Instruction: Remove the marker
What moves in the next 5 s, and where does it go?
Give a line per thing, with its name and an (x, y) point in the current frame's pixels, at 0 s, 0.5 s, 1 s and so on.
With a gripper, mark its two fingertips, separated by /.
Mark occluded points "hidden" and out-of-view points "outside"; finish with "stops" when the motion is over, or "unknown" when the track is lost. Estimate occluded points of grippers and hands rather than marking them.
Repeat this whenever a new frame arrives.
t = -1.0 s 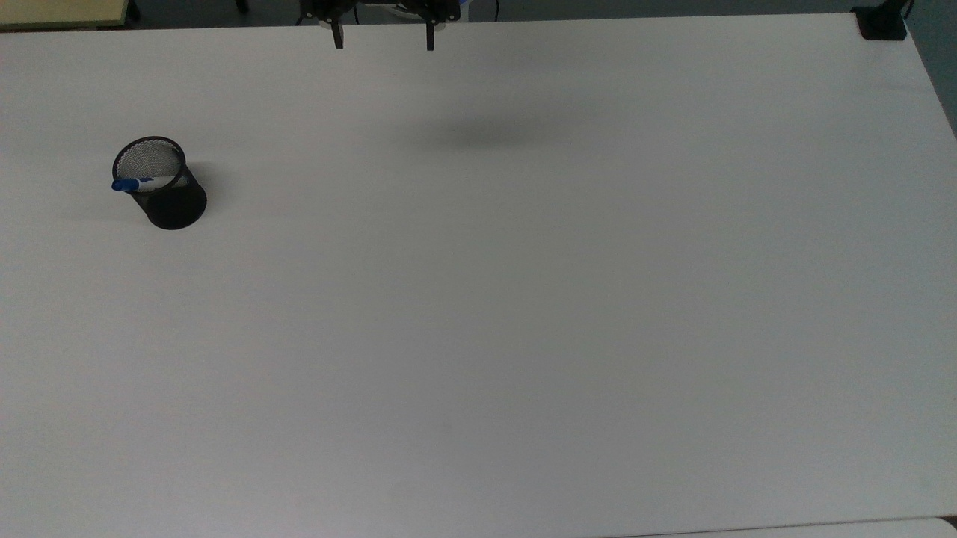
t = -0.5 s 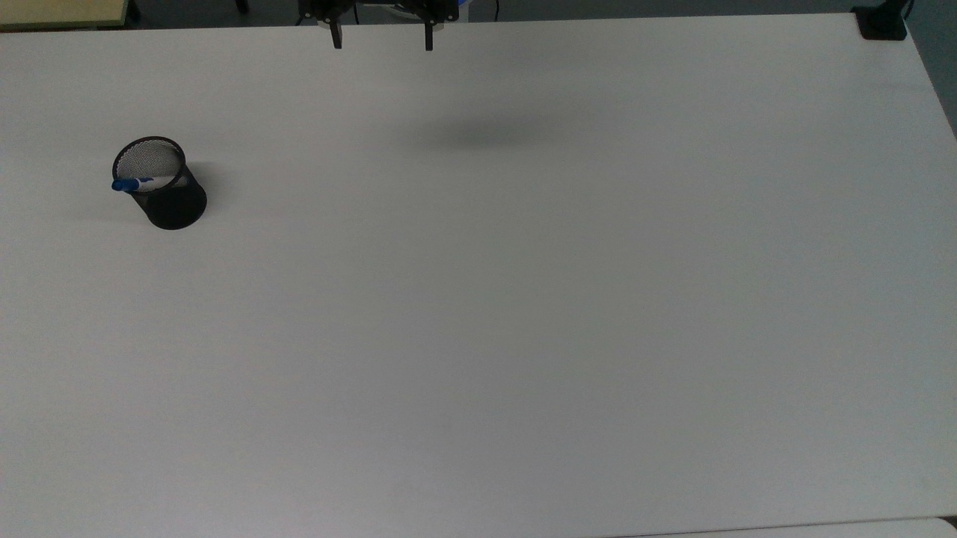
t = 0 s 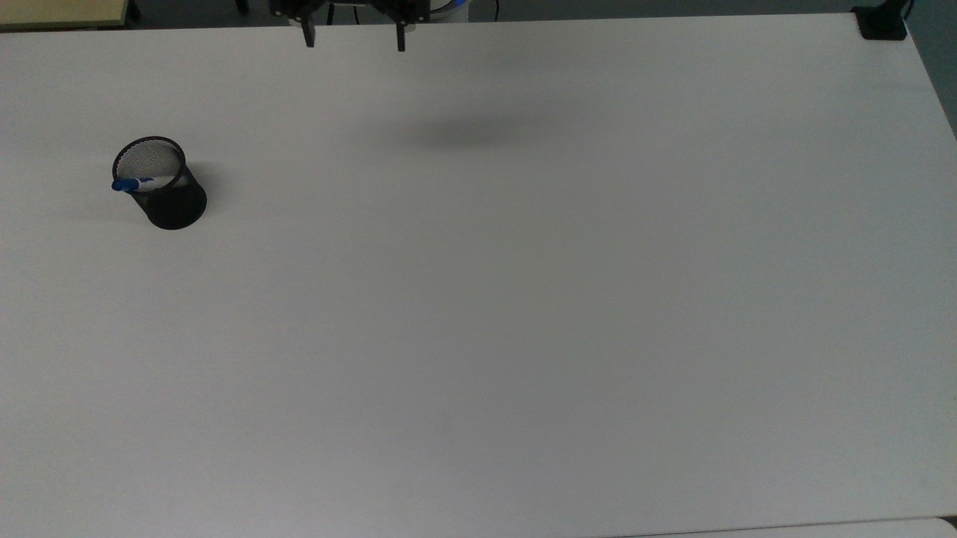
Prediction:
blue-capped white marker: (148, 182) (148, 182) (148, 182) (148, 182) (149, 182) (139, 179) (124, 168) (140, 140) (230, 139) (267, 164) (277, 184)
gripper: (315, 42)/(398, 46) (211, 91)/(292, 99) (125, 137)/(202, 150) (98, 168)/(161, 181) (112, 192)/(146, 199) (117, 192)/(130, 195) (94, 179)/(108, 182) (106, 145)/(122, 148) (209, 151)/(223, 151) (254, 186)/(267, 186) (249, 201)/(302, 200)

